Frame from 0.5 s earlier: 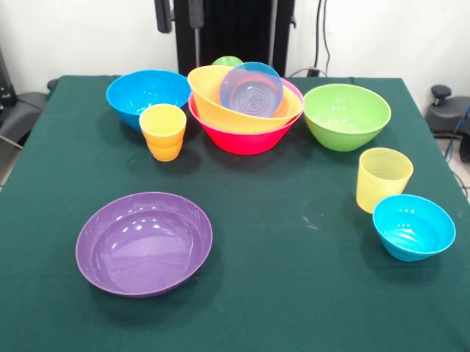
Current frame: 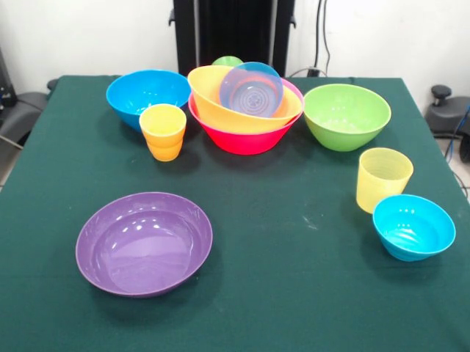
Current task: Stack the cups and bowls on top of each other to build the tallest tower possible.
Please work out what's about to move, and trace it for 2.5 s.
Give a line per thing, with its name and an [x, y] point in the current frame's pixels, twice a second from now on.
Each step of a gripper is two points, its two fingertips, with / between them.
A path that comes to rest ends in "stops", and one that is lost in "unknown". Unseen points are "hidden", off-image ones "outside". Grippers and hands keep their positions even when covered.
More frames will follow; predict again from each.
gripper: outside outside outside [176, 25]/[145, 25] [169, 44]/[138, 43] [170, 64]/[140, 62]

